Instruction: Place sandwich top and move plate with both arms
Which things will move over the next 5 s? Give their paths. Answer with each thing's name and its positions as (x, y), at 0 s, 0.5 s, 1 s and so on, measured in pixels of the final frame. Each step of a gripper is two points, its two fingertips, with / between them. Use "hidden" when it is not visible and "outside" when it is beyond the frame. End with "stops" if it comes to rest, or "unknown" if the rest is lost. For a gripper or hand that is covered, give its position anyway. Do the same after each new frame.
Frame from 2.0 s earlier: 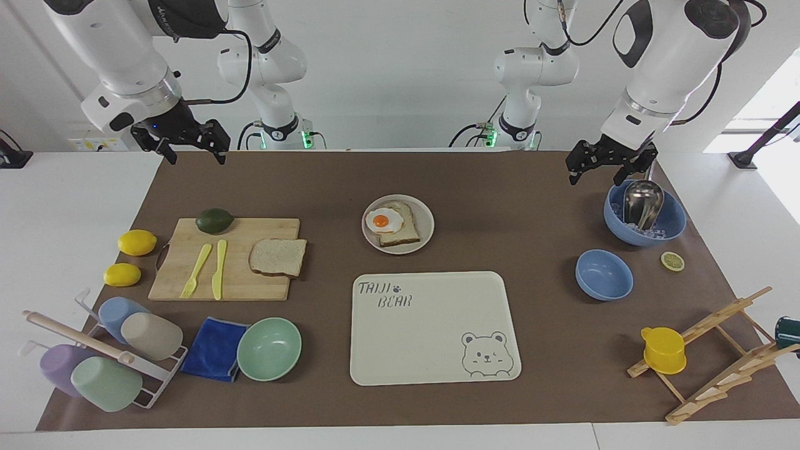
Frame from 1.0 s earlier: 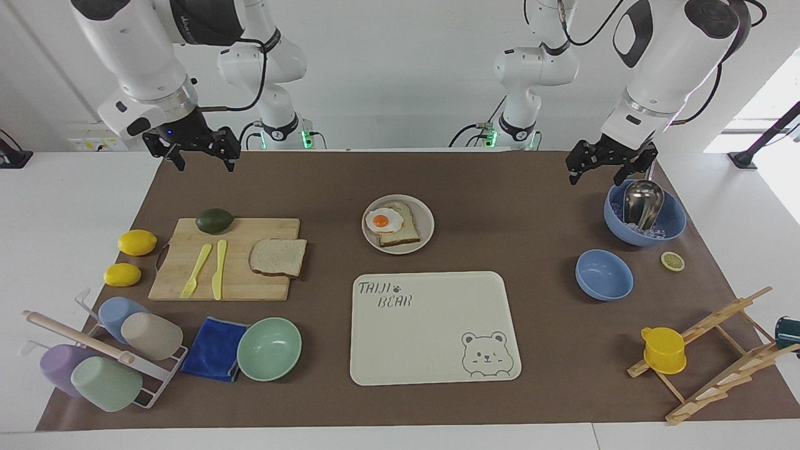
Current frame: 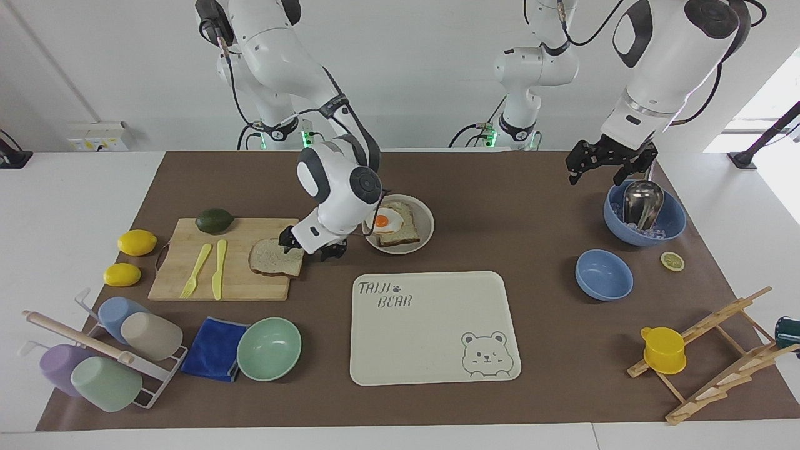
plain bread slice: (278, 257) (278, 257) (278, 257) (272, 257) (288, 241) (326, 204) (360, 194) (373, 207) (377, 214) (385, 217) (391, 221)
robot's right gripper: (286, 250)/(320, 258) (283, 250)/(315, 256) (279, 249)/(307, 255) (288, 252)/(299, 254) (302, 232)/(307, 233) (334, 188)/(336, 189) (379, 180)/(382, 181) (381, 194)/(384, 195) (387, 200)/(390, 200) (399, 203)/(402, 203) (405, 206)/(417, 206)

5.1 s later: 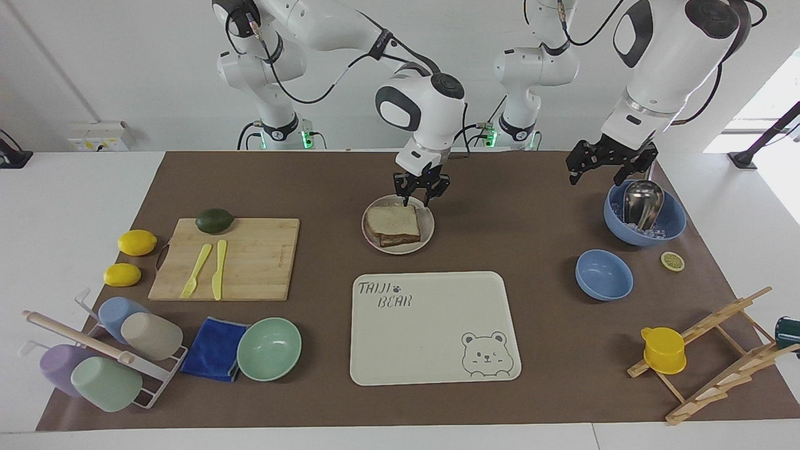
plain bread slice: (392, 221) (392, 221) (392, 221) (392, 221) (392, 221) (392, 221) (392, 221) (392, 221) (392, 222) (393, 226) (402, 240)
round white plate: (398, 224) (398, 224) (398, 224) (398, 224) (398, 224) (398, 224) (398, 224) (398, 224) (397, 225) (399, 227) (408, 238)
bread slice with fried egg: (395, 224) (395, 224) (395, 224) (395, 224) (395, 224) (395, 224) (395, 224) (395, 224) (394, 225) (396, 228) (405, 240)
robot's left gripper: (576, 181)/(618, 181) (576, 181)/(617, 181) (556, 184)/(596, 183) (487, 196)/(524, 198) (439, 214)/(471, 215) (429, 222)/(456, 221) (423, 220)/(446, 219) (424, 222)/(438, 222) (425, 224)/(431, 224) (427, 224)/(430, 224) (445, 226)/(446, 226)
robot's right gripper: (406, 205)/(423, 205) (379, 198)/(417, 199) (269, 193)/(311, 194) (181, 188)/(225, 191) (171, 161)/(215, 162) (168, 156)/(212, 157) (168, 152)/(211, 153) (165, 157)/(208, 156) (166, 158)/(210, 157) (164, 157)/(208, 157) (160, 157)/(204, 158)

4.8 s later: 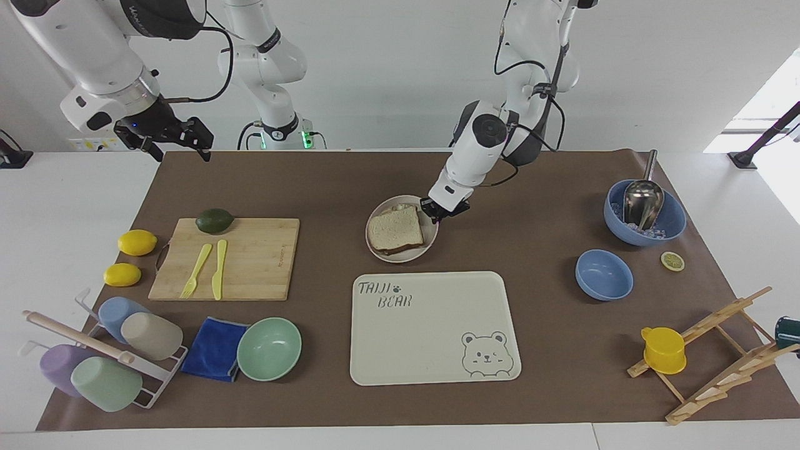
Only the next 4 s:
plain bread slice: (395, 230) (413, 255) (430, 308) (432, 323) (432, 329) stops
round white plate: (401, 229) (419, 253) (435, 303) (435, 320) (434, 327) stops
bread slice with fried egg: (398, 231) (416, 254) (430, 304) (431, 319) (431, 326) stops
robot's left gripper: (434, 223)/(436, 223) (457, 241)/(459, 241) (473, 291)/(475, 290) (474, 311)/(475, 311) (472, 313)/(475, 312) (476, 317)/(502, 310) (547, 291)/(582, 283) (579, 228)/(617, 220) (576, 171)/(615, 165)

